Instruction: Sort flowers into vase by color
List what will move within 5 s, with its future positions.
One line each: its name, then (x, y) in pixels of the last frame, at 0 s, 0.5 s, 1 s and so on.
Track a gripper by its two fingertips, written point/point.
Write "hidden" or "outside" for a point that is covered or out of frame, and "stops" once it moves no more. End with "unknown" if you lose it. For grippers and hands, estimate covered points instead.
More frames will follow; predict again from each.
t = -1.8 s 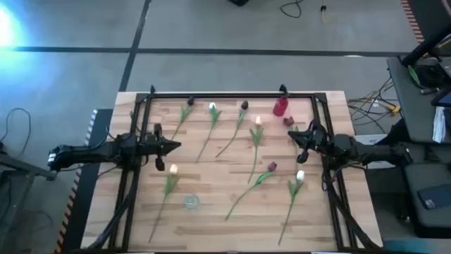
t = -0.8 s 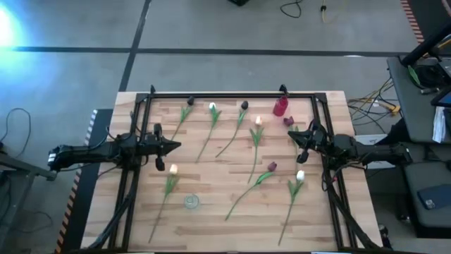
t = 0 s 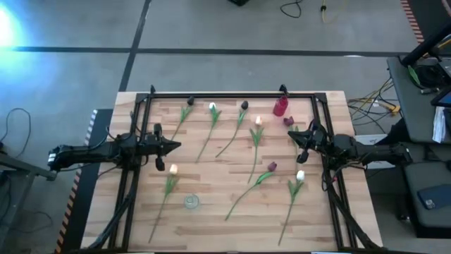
black tulip: (180, 122) (180, 122) (180, 122) (180, 122) (180, 122) (180, 122) (180, 122) (180, 122) (177, 120) (180, 114) (191, 111)
robot's left gripper: (181, 145)/(181, 145) (180, 136)/(180, 136) (179, 136)/(179, 136) (178, 133)/(178, 133) (180, 133)/(180, 133) (179, 124)/(179, 124) (179, 114)/(180, 115) (182, 108)/(185, 111) (183, 111)/(186, 113) (187, 104)/(187, 104) (197, 101)/(197, 101)

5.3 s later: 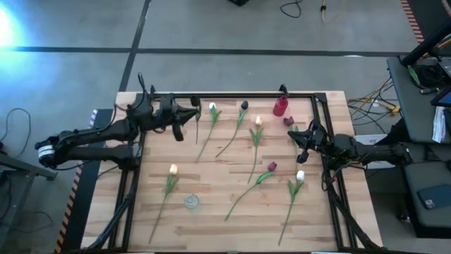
black tulip: (197, 115) (195, 131) (193, 147) (190, 162) (186, 170) (184, 172) (183, 175) (185, 180) (184, 185) (188, 187) (193, 189)
robot's left gripper: (198, 111)/(198, 111) (200, 136)/(200, 136) (196, 154)/(196, 154) (191, 164)/(191, 164) (186, 168)/(186, 168) (186, 171)/(186, 171) (185, 176)/(185, 176) (187, 179)/(187, 179) (185, 184)/(185, 184) (185, 188)/(185, 188) (185, 187)/(185, 188)

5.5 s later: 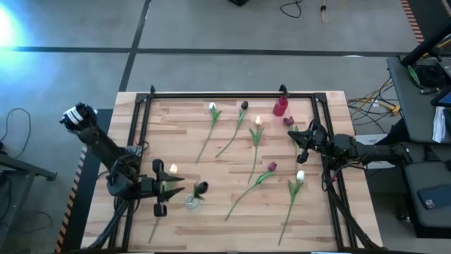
pale pink tulip: (255, 145) (255, 145) (255, 145) (255, 145) (255, 145) (255, 145) (255, 145) (255, 145) (265, 125) (277, 101) (286, 80)
purple tulip: (254, 186) (254, 186) (254, 186) (254, 186) (254, 186) (254, 186) (254, 186) (254, 186) (260, 187) (267, 188) (271, 189)
robot's left gripper: (184, 180)/(185, 187) (188, 165)/(188, 166) (188, 150)/(188, 150) (186, 141)/(186, 141) (187, 130)/(187, 130) stops
robot's right gripper: (287, 134)/(287, 134) (287, 134)/(287, 134) (287, 134)/(287, 134) (288, 132)/(288, 132) (279, 135)/(281, 132) (263, 136)/(268, 133) (255, 135)/(261, 133) (254, 135)/(258, 134) (258, 122)/(259, 122) (280, 93)/(280, 92) (288, 73)/(288, 73)

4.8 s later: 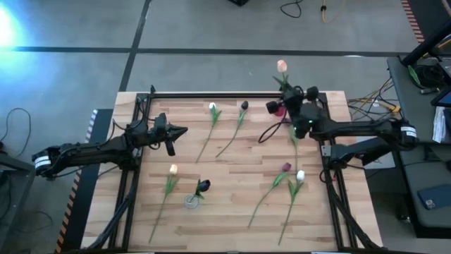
pale pink tulip: (284, 86) (289, 73) (290, 67) (288, 66) (288, 71) (288, 76) (285, 77) (283, 77) stops
robot's right gripper: (285, 81)/(285, 81) (291, 65)/(291, 64) (291, 60)/(292, 60) (289, 60)/(289, 60) (287, 66)/(287, 66) (286, 72)/(287, 72) (283, 74)/(288, 72) (278, 80)/(286, 77) (279, 95)/(287, 91) (279, 139)/(279, 138) (287, 168)/(287, 168)

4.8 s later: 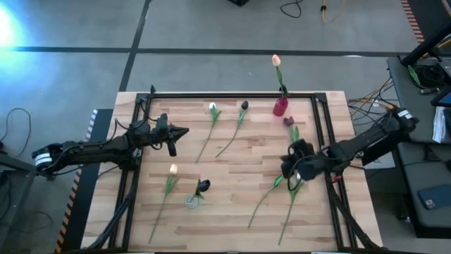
white tulip: (292, 201) (292, 201) (292, 201) (292, 201) (296, 202) (293, 166) (290, 130) (311, 102) (304, 105) (296, 98) (287, 92)
purple tulip: (271, 189) (271, 189) (271, 189) (271, 189) (271, 189) (267, 187) (264, 184) stops
robot's right gripper: (281, 159)/(281, 159) (293, 185)/(294, 184) (291, 195)/(298, 194) (291, 196)/(297, 196) (294, 194)/(294, 194) (289, 171)/(289, 171) (288, 122)/(288, 122) (312, 94)/(313, 94) (304, 101)/(304, 101) (272, 105)/(272, 105) (282, 83)/(282, 83)

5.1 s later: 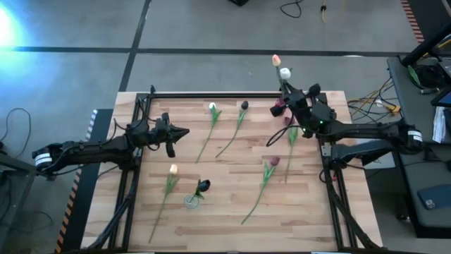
white tulip: (285, 90) (290, 84) (292, 82) (290, 87) (287, 91) stops
robot's left gripper: (190, 131)/(190, 131) (190, 131)/(190, 131) (190, 131)/(190, 131) (190, 131)/(190, 131) (190, 130)/(190, 130) (199, 126)/(199, 126) (206, 126)/(206, 127) (208, 125)/(210, 130) (210, 122)/(214, 128) (212, 125)/(214, 127) (209, 119)/(209, 119)
robot's right gripper: (284, 81)/(284, 81) (290, 76)/(290, 76) (292, 76)/(293, 76) (288, 82)/(294, 80) (286, 84)/(297, 80) (284, 86)/(296, 80) (288, 81)/(301, 74) (289, 80)/(301, 73) (289, 80)/(301, 73) (289, 81)/(300, 74) (294, 87)/(305, 78)

